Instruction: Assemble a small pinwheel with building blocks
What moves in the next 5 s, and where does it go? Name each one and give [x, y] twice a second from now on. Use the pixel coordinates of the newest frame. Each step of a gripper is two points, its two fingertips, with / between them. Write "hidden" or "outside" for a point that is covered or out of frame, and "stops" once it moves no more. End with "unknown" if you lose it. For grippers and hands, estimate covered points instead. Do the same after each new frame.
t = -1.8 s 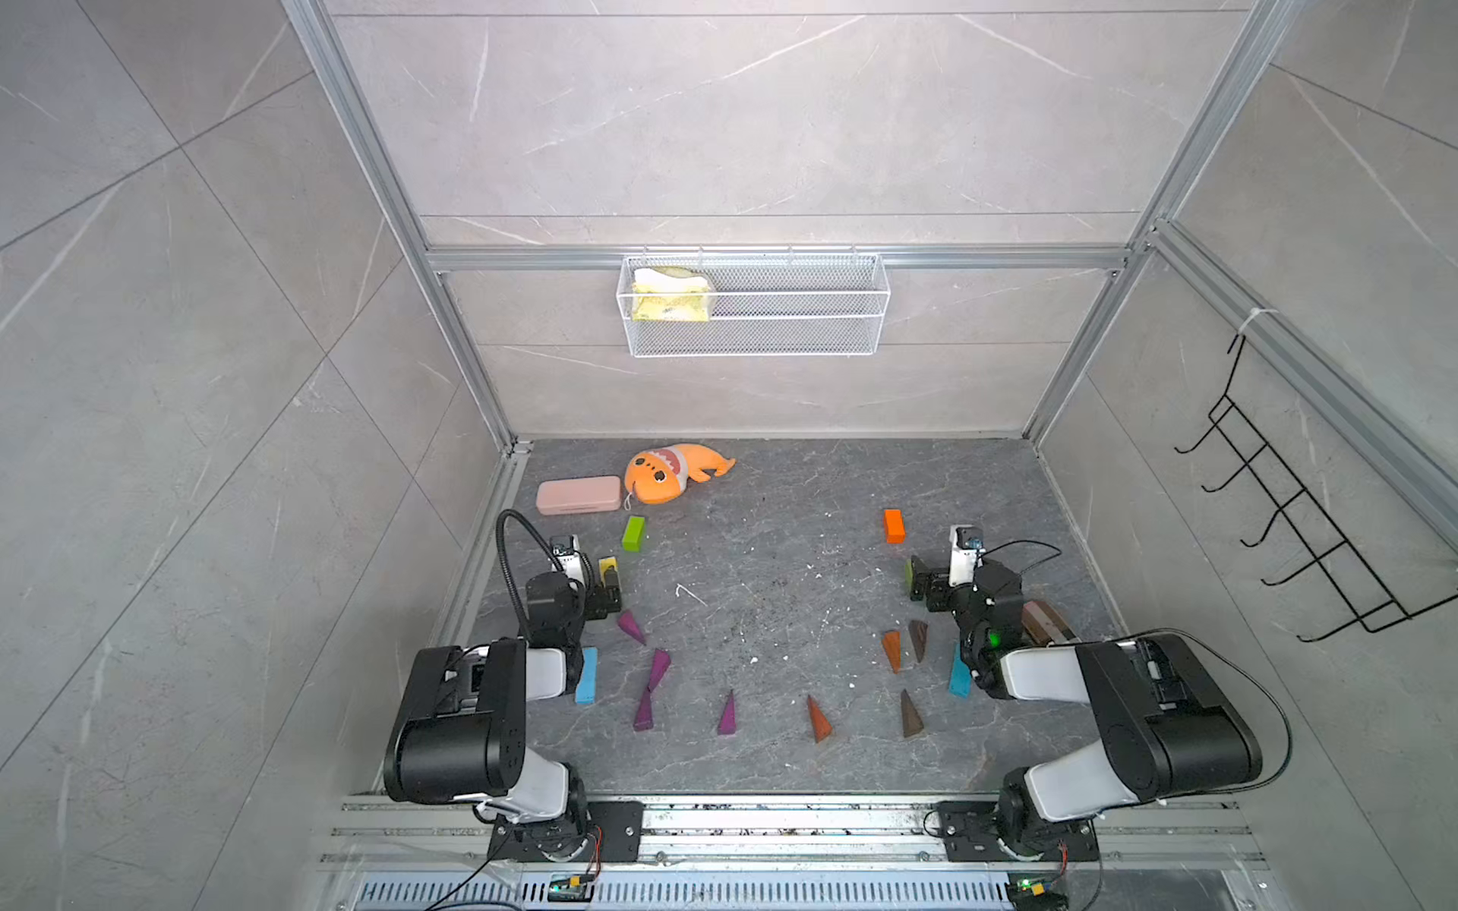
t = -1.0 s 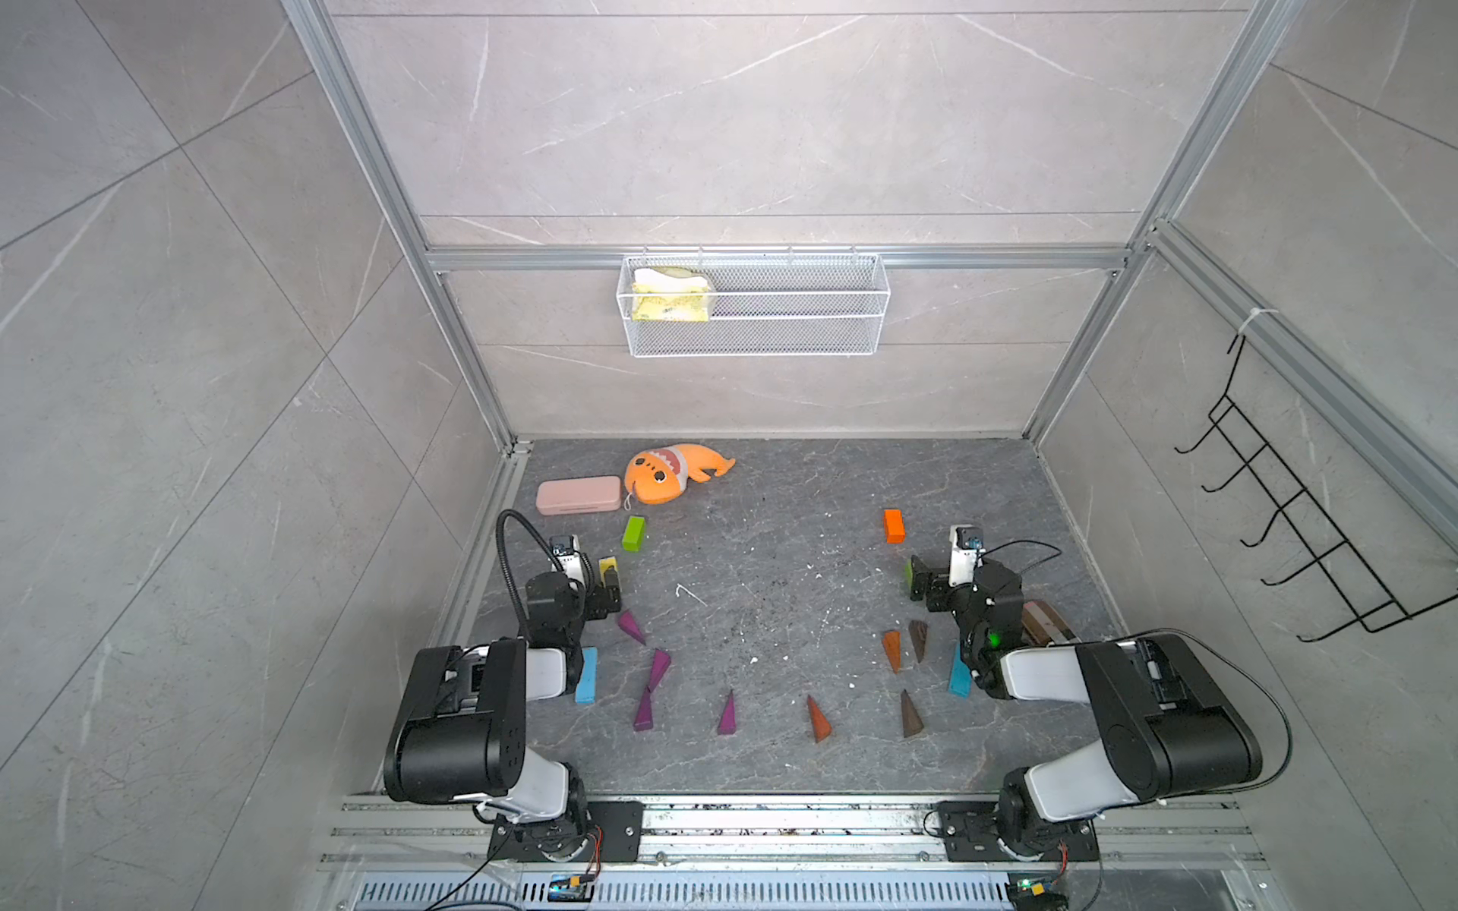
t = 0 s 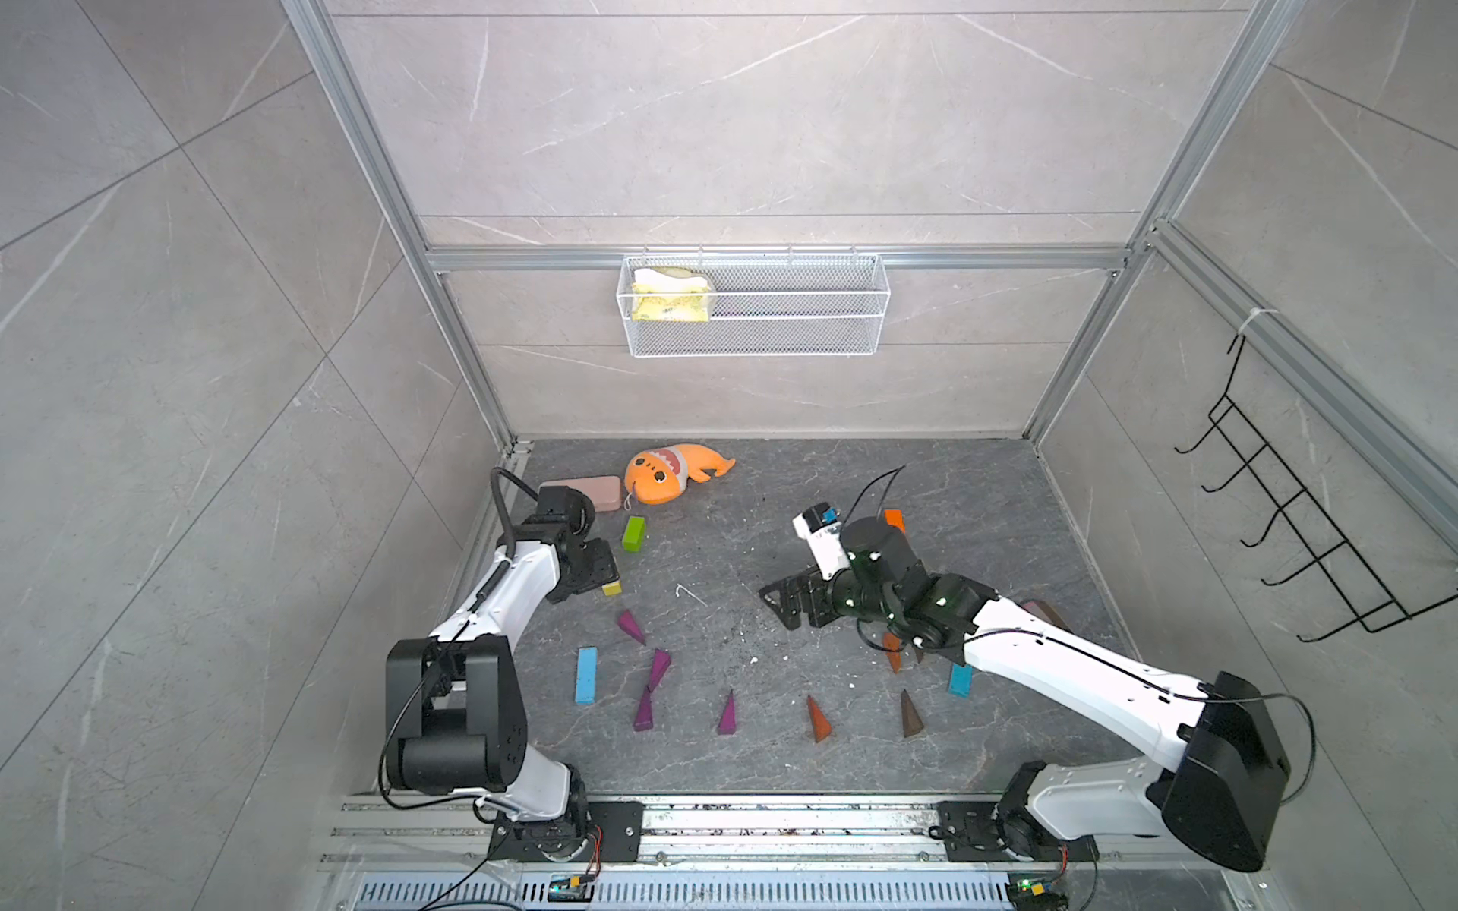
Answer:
yellow rectangular block: [608, 576] [608, 576] [608, 576] [614, 567] [681, 560] [725, 573] [725, 589] stops
left gripper: [592, 583]/[617, 576] [594, 581]/[622, 576] [597, 578]/[623, 575] [603, 567]/[626, 566] [669, 553]/[685, 567] [719, 562]/[722, 584] [723, 578]/[720, 600] [724, 585]/[722, 607] stops
right gripper: [761, 592]/[791, 629] [751, 615]/[781, 651] [746, 627]/[777, 663] [763, 635]/[795, 673] [790, 649]/[822, 689] [817, 662]/[853, 707] [822, 671]/[859, 717] stops

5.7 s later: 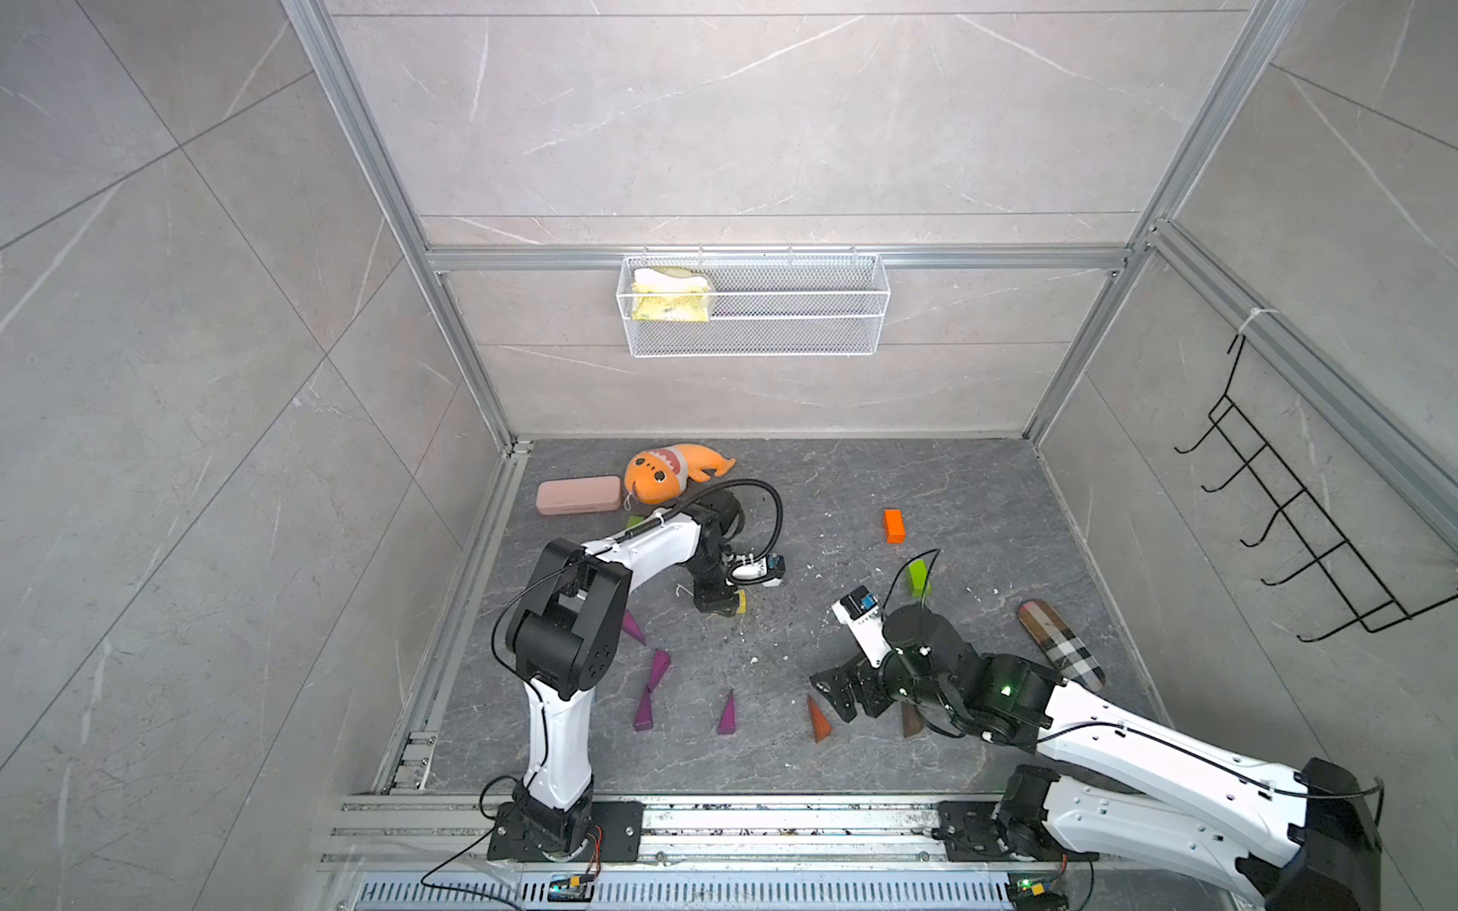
green rectangular block: [633, 533] hidden [633, 533] [633, 533] [633, 533] [633, 533] [640, 535] [676, 555] [718, 617] [723, 625] [725, 628]
left gripper: [727, 588]/[727, 615] [688, 552]/[698, 573] [628, 524]/[652, 538] [619, 530]/[646, 539] [617, 532]/[645, 542] [622, 535]/[645, 540] [629, 535]/[650, 543] [665, 547]/[679, 566] [708, 608]/[715, 631] [718, 614]/[721, 638] [722, 617]/[723, 642]
right gripper: [809, 676]/[848, 722] [808, 670]/[843, 713] [802, 662]/[837, 704] [793, 664]/[829, 704] [791, 665]/[827, 704] [791, 665]/[827, 704] [797, 665]/[834, 706] [821, 676]/[860, 722] [845, 697]/[886, 745] stops

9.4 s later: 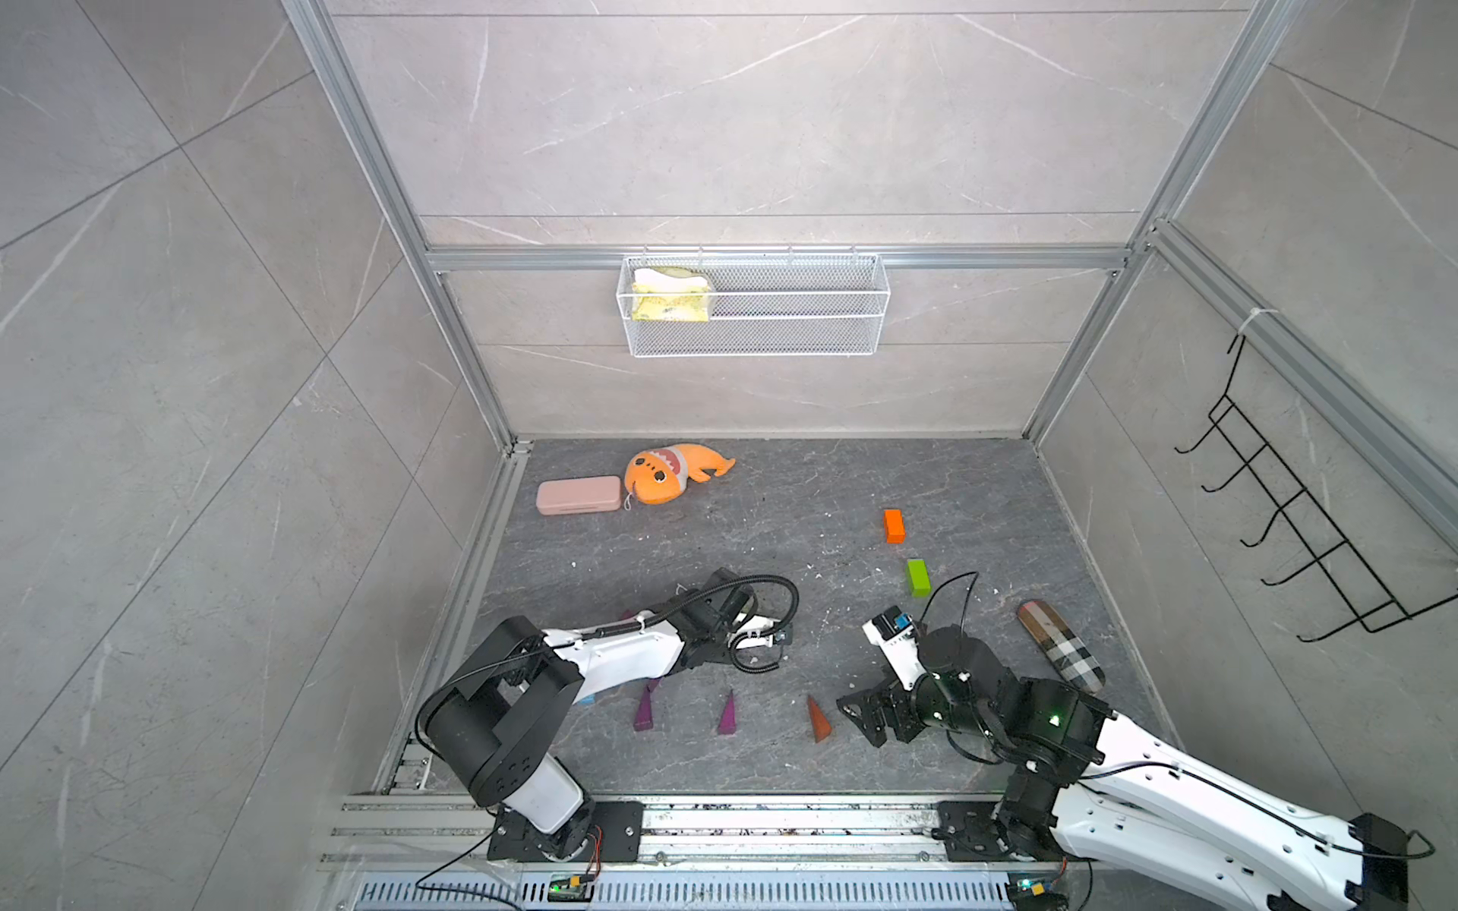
left gripper: [731, 633]/[731, 656] [731, 631]/[731, 654] [713, 608]/[713, 631] [679, 592]/[688, 594] [690, 599]/[699, 601] [699, 604]/[708, 604] [702, 604]/[711, 604] [704, 604]/[713, 604] [704, 604]/[713, 604] [690, 602]/[700, 603] [663, 609]/[679, 610]
right gripper: [836, 701]/[877, 747] [836, 701]/[877, 747] [829, 676]/[852, 717] [772, 617]/[779, 660] [756, 601]/[759, 640] [765, 606]/[770, 647] [768, 601]/[772, 642] [770, 606]/[774, 649] [771, 607]/[777, 652] [776, 609]/[786, 651] [788, 624]/[810, 662]

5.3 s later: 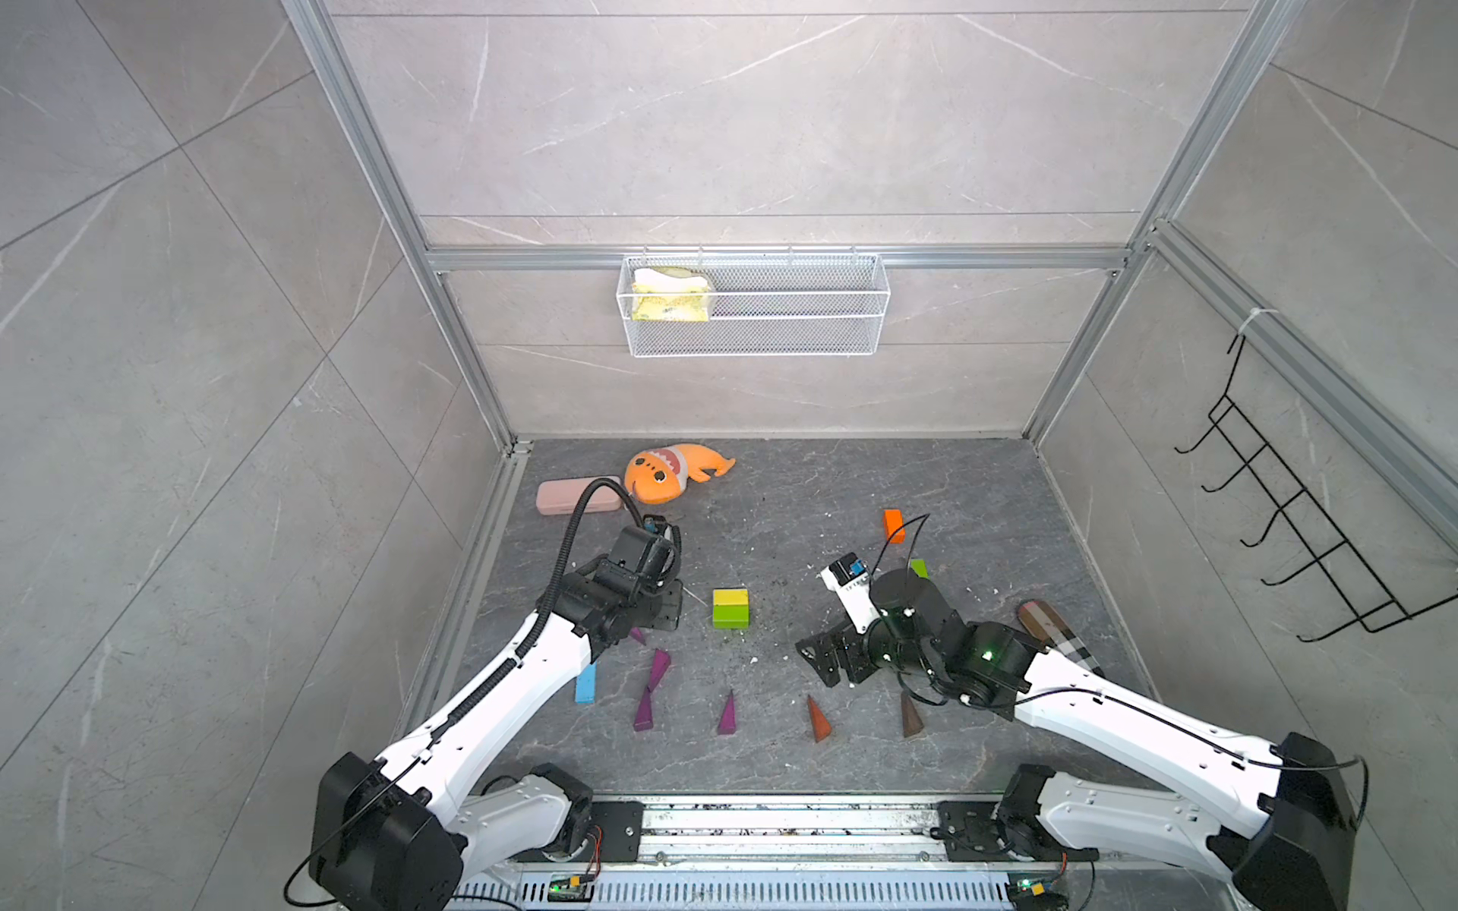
left gripper: [652, 624]/[677, 624] [627, 623]/[654, 611] [626, 625]/[656, 611] [623, 631]/[649, 616] [626, 628]/[644, 616] [636, 612]/[654, 600] [646, 596]/[664, 584] [660, 579]/[678, 568] [683, 573]/[701, 562] [694, 575]/[713, 564] [697, 576]/[715, 565]
right gripper: [797, 645]/[829, 686] [800, 663]/[837, 703] [801, 676]/[840, 715] stops

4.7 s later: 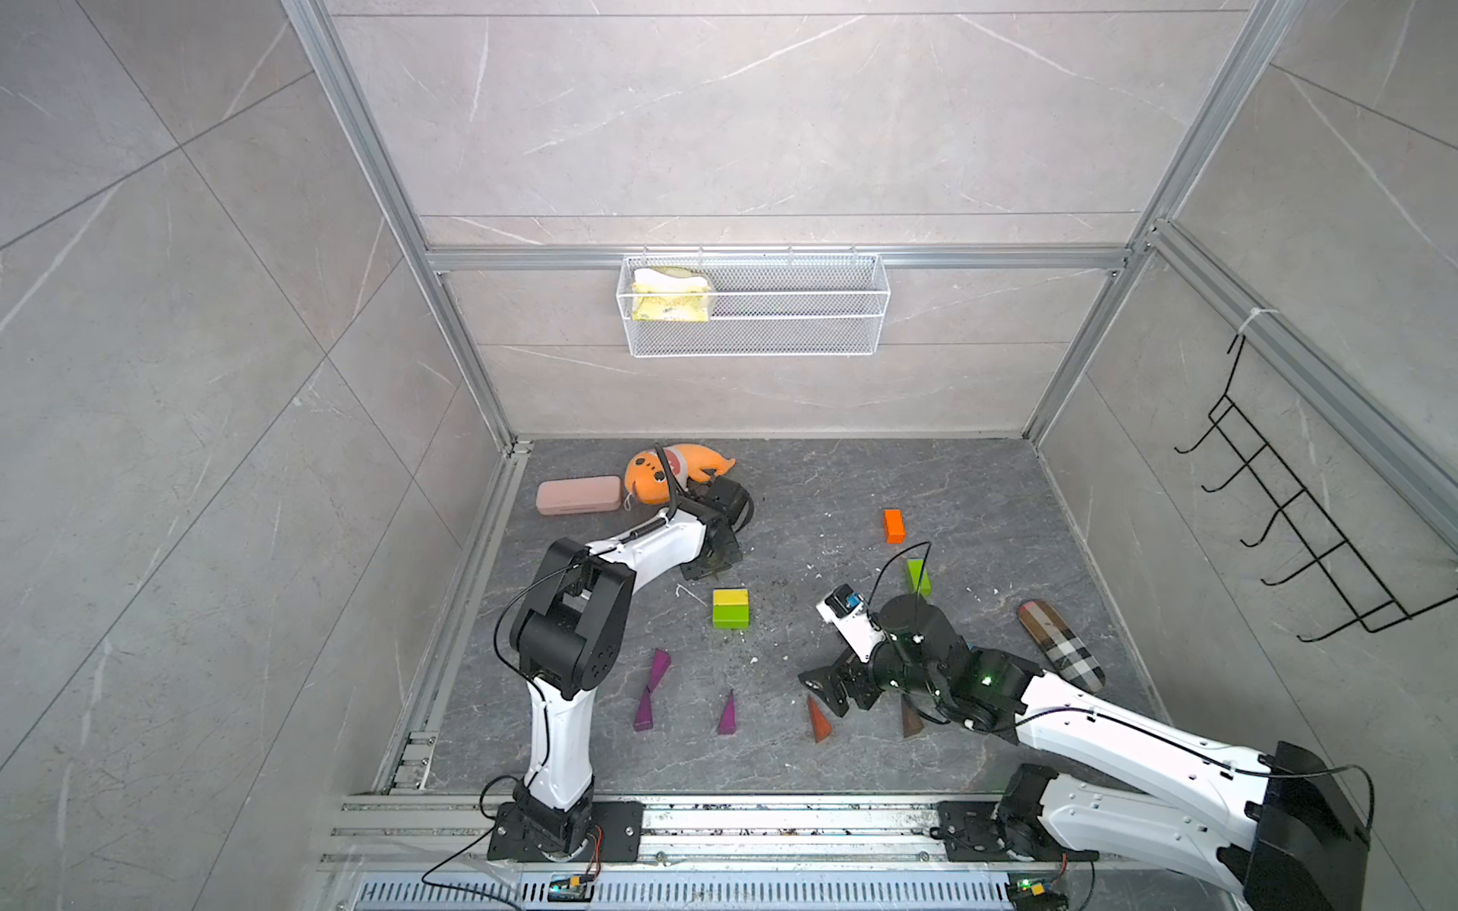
left gripper: [697, 576]/[715, 565] [697, 576]/[715, 565] [697, 576]/[715, 565] [697, 576]/[715, 565] [695, 580]/[719, 567] [695, 581]/[720, 567] [695, 581]/[720, 567] [689, 581]/[716, 567] [661, 590]/[688, 583] [645, 645]/[674, 646] [645, 661]/[675, 665]
right gripper: [800, 676]/[838, 715] [800, 676]/[838, 715] [800, 676]/[838, 717] [800, 676]/[838, 717] [798, 678]/[838, 719] [797, 681]/[838, 720] [797, 681]/[838, 720] [797, 679]/[838, 718] [805, 682]/[846, 721] [806, 694]/[846, 735] [813, 708]/[848, 747]

